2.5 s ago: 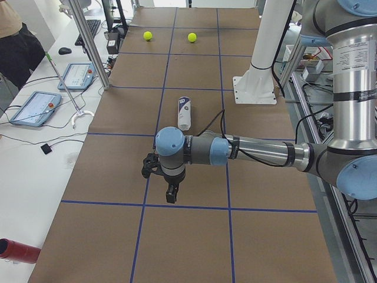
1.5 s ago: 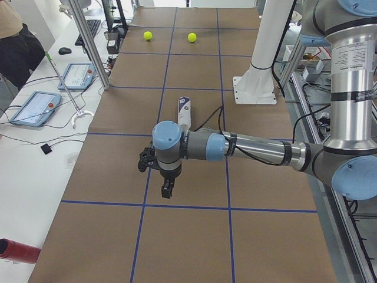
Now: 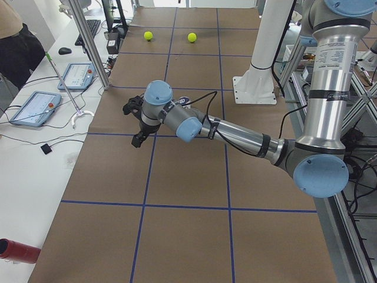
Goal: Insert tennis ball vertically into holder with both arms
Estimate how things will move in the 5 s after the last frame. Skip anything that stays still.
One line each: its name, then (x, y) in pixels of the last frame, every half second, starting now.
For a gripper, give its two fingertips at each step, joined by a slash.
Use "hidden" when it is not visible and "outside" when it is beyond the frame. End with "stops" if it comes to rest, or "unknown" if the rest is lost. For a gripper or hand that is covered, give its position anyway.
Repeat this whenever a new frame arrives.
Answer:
robot's left gripper: (139, 148)/(152, 135) (148, 115)/(161, 104) (164, 96)/(178, 90) (176, 89)/(190, 85) (178, 88)/(192, 87) (178, 90)/(192, 89) (176, 94)/(190, 95) (175, 98)/(189, 99) (176, 100)/(190, 100) (179, 102)/(193, 103) (181, 103)/(193, 103)

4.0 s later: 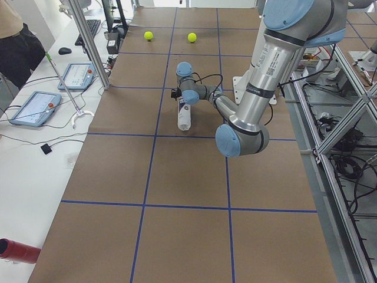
white tennis ball can: (184, 113) (185, 112) (186, 112) (188, 104) (189, 89) (192, 79) (195, 72) (198, 65) (200, 61) (202, 59) (204, 57)
robot's left gripper: (176, 100)/(190, 100) (179, 102)/(193, 102) (181, 103)/(193, 103) (183, 96)/(194, 96) (183, 77)/(194, 76) (186, 63)/(197, 61) (184, 57)/(195, 54) (189, 50)/(200, 48) (198, 47)/(209, 45) (204, 42)/(215, 41) (196, 42)/(207, 40)

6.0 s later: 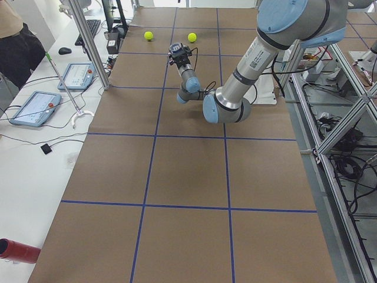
white tennis ball can: (181, 61) (177, 64) (174, 68) (177, 68) (179, 68) (180, 69) stops
robot's left gripper: (171, 49)/(182, 44) (165, 55)/(176, 50) (164, 56)/(175, 52) (169, 56)/(180, 53) (171, 55)/(182, 53) (172, 56)/(183, 53) (174, 57)/(185, 54) (174, 57)/(185, 55) stops

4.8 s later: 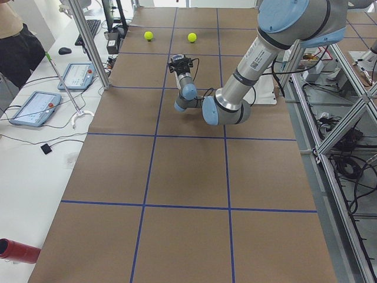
robot's left gripper: (172, 59)/(184, 56) (171, 60)/(184, 57) (171, 59)/(183, 56) (171, 59)/(184, 56) (171, 57)/(185, 53) (164, 56)/(178, 52) (159, 66)/(173, 63) (166, 78)/(180, 75) (177, 78)/(190, 75) stops

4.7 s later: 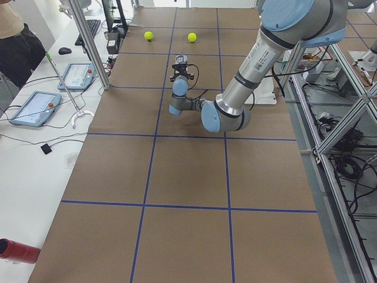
robot's right gripper: (176, 3)/outside (176, 4)/outside (177, 5)/outside (177, 10)/(177, 5) (177, 19)/(179, 14) (179, 29)/(181, 24) (184, 35)/(185, 30) (189, 38)/(190, 32) (192, 40)/(192, 34) (192, 41)/(192, 36) (188, 38)/(188, 34)

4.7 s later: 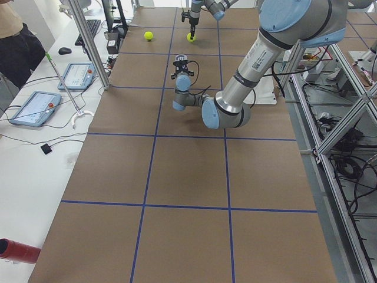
yellow tennis ball: (191, 37) (185, 32) (179, 27) (175, 25) (178, 32) (181, 38) (180, 42) (179, 45) (178, 46) stops
robot's right gripper: (192, 40)/(192, 36) (185, 36)/(185, 33) (178, 26)/(179, 26) (173, 26)/(176, 26) (178, 33)/(181, 32) (181, 40)/(185, 39) (180, 45)/(183, 43) (178, 47)/(181, 44) stops

